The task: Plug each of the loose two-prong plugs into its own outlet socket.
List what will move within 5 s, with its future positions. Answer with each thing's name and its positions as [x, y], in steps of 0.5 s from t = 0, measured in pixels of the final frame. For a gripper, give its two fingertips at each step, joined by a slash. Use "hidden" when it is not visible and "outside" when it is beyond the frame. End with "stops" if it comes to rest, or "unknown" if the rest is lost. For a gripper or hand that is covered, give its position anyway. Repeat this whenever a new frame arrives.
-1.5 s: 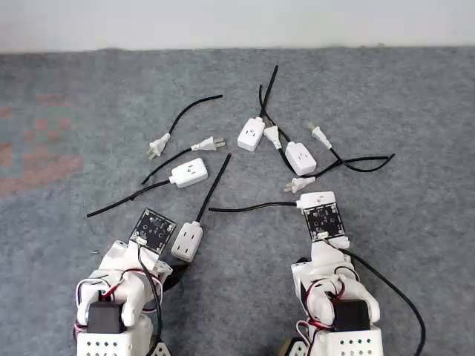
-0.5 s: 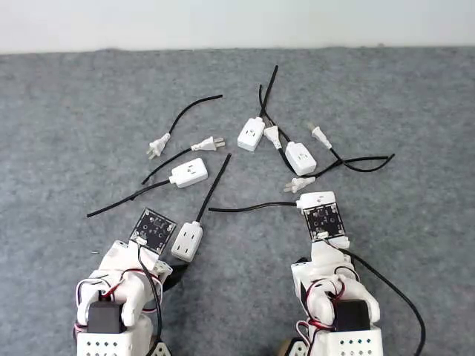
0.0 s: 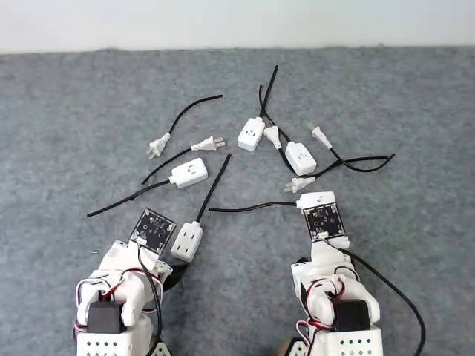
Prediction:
left gripper: [147, 237]/[189, 264] [125, 226]/[171, 247] [103, 215]/[154, 230] [114, 199]/[164, 216] [126, 187]/[175, 207] [135, 187]/[182, 209] [131, 188]/[178, 209] [131, 191]/[178, 212] stops
right gripper: [305, 257]/[315, 255] [313, 244]/[322, 244] [321, 232]/[330, 232] [317, 223]/[327, 222] [309, 220]/[327, 214] [291, 232]/[329, 213] [286, 230]/[326, 202] [286, 223]/[326, 188] [285, 217]/[321, 184] [284, 217]/[319, 186] [290, 218]/[321, 187]

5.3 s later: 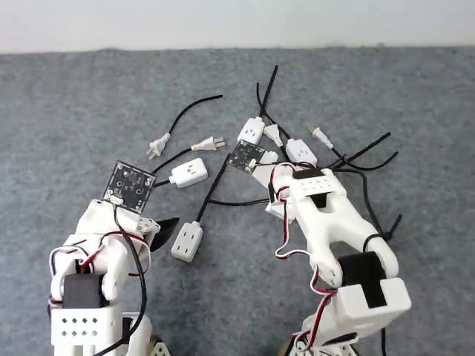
white outlet socket with black cord: hidden hidden hidden hidden [333, 211] [334, 212] [327, 221] [314, 233] stops
white outlet socket with black cord: [300, 153] [300, 153] [300, 153] [300, 153] [300, 153] [300, 153] [300, 153] hidden [296, 150] [294, 145] [292, 144]
white two-prong plug with black cord: [274, 135] [274, 135] [274, 135] [274, 135] [274, 135] [274, 135] [274, 135] hidden [266, 131] stops
white outlet socket with black cord: [252, 133] [252, 133] [252, 133] [252, 133] [252, 133] [252, 133] [252, 133] [252, 133] [244, 129] [241, 127] [240, 127]
right gripper: [295, 211]/[319, 186] [299, 211]/[315, 188] [301, 212]/[314, 191] [313, 213]/[328, 193] [320, 210]/[339, 190] [323, 202]/[347, 179] [322, 199]/[349, 175] [315, 201]/[344, 178] [315, 196]/[334, 168] [313, 188]/[323, 161] [311, 182]/[318, 161]

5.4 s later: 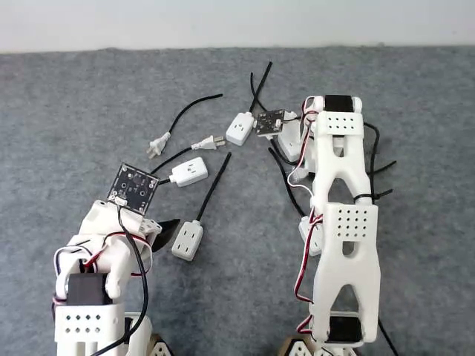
white two-prong plug with black cord: [305, 171] [305, 168] [300, 159] [289, 140] [272, 127] [270, 114] [273, 129] [265, 175] [251, 215] [241, 223] [238, 221]
left gripper: [134, 197]/[180, 219] [134, 197]/[180, 219] [134, 196]/[181, 219] [134, 196]/[181, 218] [134, 196]/[181, 218] [134, 196]/[181, 218] [138, 193]/[185, 216] [151, 189]/[196, 216] [167, 190]/[209, 221] [176, 196]/[218, 228] [181, 199]/[221, 232]
right gripper: [310, 179]/[314, 162] [309, 176]/[312, 161] [303, 167]/[307, 154] [292, 149]/[298, 136] [274, 135]/[282, 124] [271, 122]/[280, 111] [272, 138]/[282, 127] [265, 184]/[274, 171] [252, 224]/[260, 210] [242, 232]/[248, 217] [239, 230]/[246, 215]

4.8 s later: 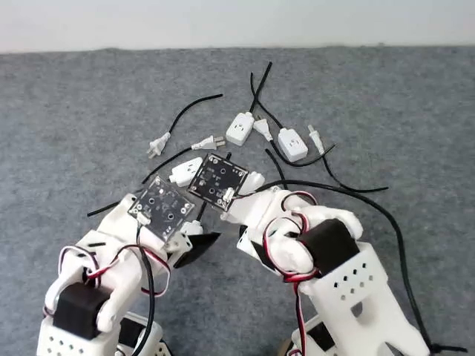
white two-prong plug with black cord: [239, 217] [237, 227] [228, 244] [228, 248] [229, 249] [231, 239] [231, 232] [231, 233] [225, 231] [220, 230] [220, 231]
left gripper: [180, 199]/[221, 233] [181, 198]/[222, 232] [180, 205]/[220, 238] [179, 205]/[219, 238] [177, 204]/[218, 237] [179, 205]/[221, 238] [182, 203]/[224, 236] [183, 198]/[225, 231] [158, 197]/[206, 221] [147, 200]/[198, 219] [150, 202]/[201, 222]
right gripper: [240, 226]/[247, 211] [238, 235]/[245, 221] [231, 252]/[236, 237] [231, 256]/[236, 242] [232, 257]/[238, 242] [233, 248]/[239, 233] [234, 241]/[239, 226] [234, 242]/[239, 227] [226, 240]/[232, 225] stops

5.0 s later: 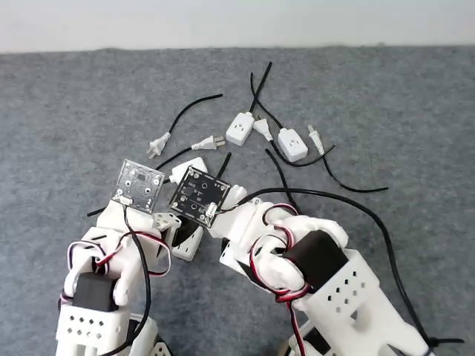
white two-prong plug with black cord: [220, 231] hidden hidden hidden hidden hidden hidden hidden hidden [169, 202] [170, 198]
left gripper: [150, 202]/[201, 222] [102, 189]/[157, 188] [73, 181]/[130, 168] [54, 187]/[106, 169] [9, 203]/[47, 171] [0, 211]/[27, 175] [0, 212]/[25, 176] [23, 200]/[59, 172] [52, 184]/[102, 168] [81, 173]/[138, 170] [97, 171]/[155, 176]
right gripper: [223, 240]/[229, 225] [214, 239]/[220, 225] [206, 240]/[211, 227] [197, 243]/[200, 230] [187, 244]/[189, 232] [181, 248]/[182, 235] [180, 247]/[182, 234] [177, 234]/[179, 221] [173, 219]/[176, 205] [171, 210]/[175, 196] [172, 206]/[176, 192]

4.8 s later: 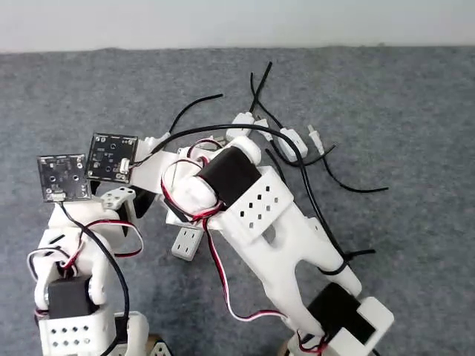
white two-prong plug with black cord: [170, 202] [170, 193] [171, 188] [170, 192] [168, 196] [167, 197] hidden hidden hidden hidden hidden
left gripper: [97, 172]/[154, 177] [98, 170]/[156, 175] [99, 171]/[158, 175] [101, 174]/[160, 179] [102, 177]/[160, 182] [95, 178]/[152, 180] [61, 184]/[117, 172] [49, 186]/[105, 169] [44, 186]/[99, 168] [43, 187]/[98, 168] [39, 189]/[93, 169]
right gripper: [172, 210]/[176, 196] [172, 201]/[176, 187] [173, 195]/[178, 181] [171, 200]/[176, 186] [169, 204]/[174, 190] [168, 206]/[172, 192] [165, 212]/[170, 199] [167, 220]/[171, 207] [170, 227]/[174, 214] [171, 232]/[175, 219] [167, 234]/[171, 221]

